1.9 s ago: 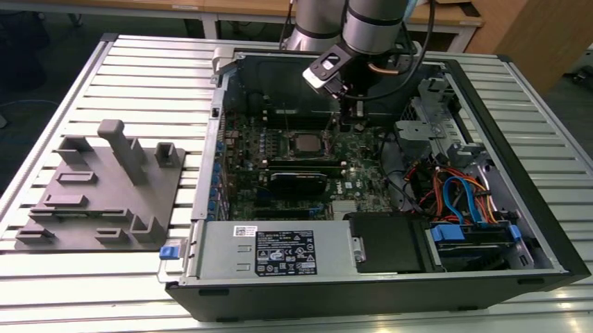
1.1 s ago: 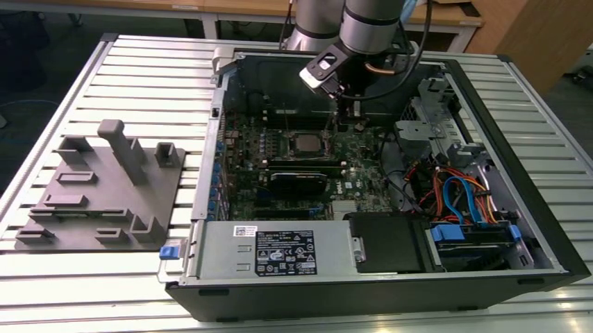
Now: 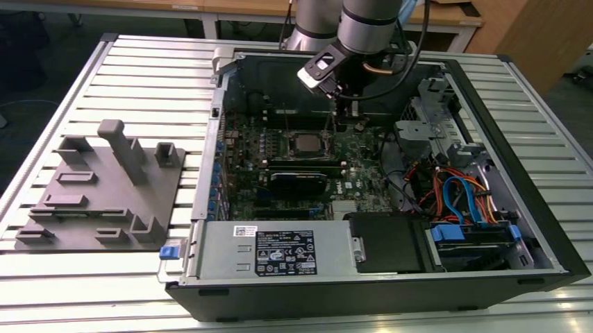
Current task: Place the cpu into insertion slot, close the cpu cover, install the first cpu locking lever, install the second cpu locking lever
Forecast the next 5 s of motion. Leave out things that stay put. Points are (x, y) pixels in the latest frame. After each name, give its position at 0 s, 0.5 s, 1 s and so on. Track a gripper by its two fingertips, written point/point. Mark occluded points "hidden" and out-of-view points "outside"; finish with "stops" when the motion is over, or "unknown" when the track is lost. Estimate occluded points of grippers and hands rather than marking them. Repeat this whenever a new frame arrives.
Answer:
metal CPU socket cover: (329, 131) (329, 131) (329, 131) (328, 131) (327, 131) (313, 141) (308, 144) stops

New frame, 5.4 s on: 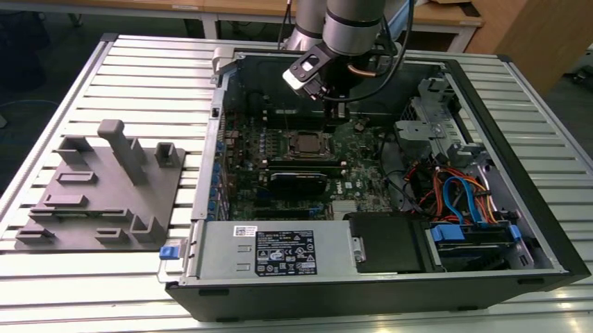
gripper: (327, 136)/(327, 136) (326, 137)/(326, 136) (323, 138)/(323, 138) (319, 140)/(319, 140) (319, 140)/(319, 140) (319, 140)/(319, 140) (318, 140)/(318, 140) (318, 140)/(318, 140) (317, 140)/(317, 140) (314, 142)/(314, 142) (310, 143)/(309, 143)

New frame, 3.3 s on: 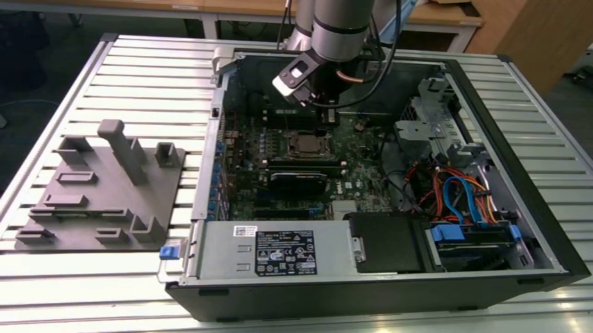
gripper: (318, 140)/(318, 140) (318, 140)/(318, 140) (315, 141)/(315, 141) (311, 143)/(311, 143) (306, 144)/(306, 144) (299, 144)/(299, 144) (296, 145)/(296, 145) stops

